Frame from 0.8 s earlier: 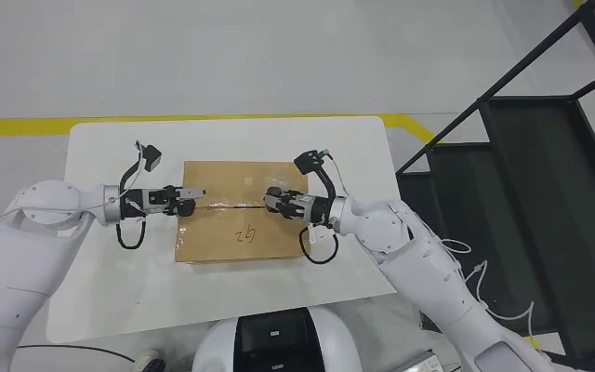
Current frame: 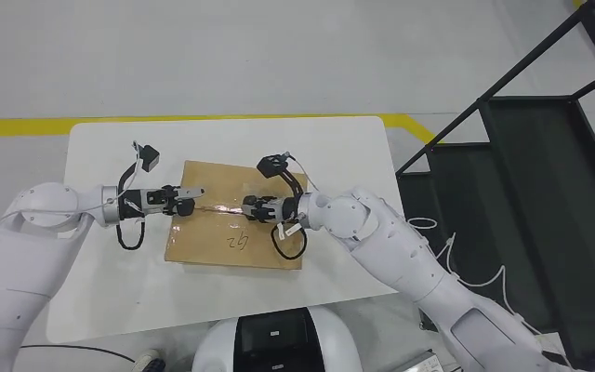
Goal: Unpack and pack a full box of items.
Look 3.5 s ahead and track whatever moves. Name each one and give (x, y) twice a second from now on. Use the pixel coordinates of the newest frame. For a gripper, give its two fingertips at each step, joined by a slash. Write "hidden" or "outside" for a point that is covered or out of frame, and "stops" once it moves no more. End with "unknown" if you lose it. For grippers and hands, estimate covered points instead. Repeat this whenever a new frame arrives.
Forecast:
robot's left gripper: (192, 205)/(202, 191) (191, 204)/(200, 190) (174, 193)/(169, 181) (140, 189)/(120, 174) (118, 189)/(92, 171) (117, 193)/(93, 174) (129, 192)/(108, 172) (125, 191)/(103, 169)
robot's right gripper: (241, 208)/(241, 208) (239, 212)/(239, 211) (221, 219)/(250, 206) (197, 228)/(232, 207) (173, 233)/(209, 209) (156, 227)/(192, 206) (148, 217)/(184, 202) (163, 210)/(197, 197)

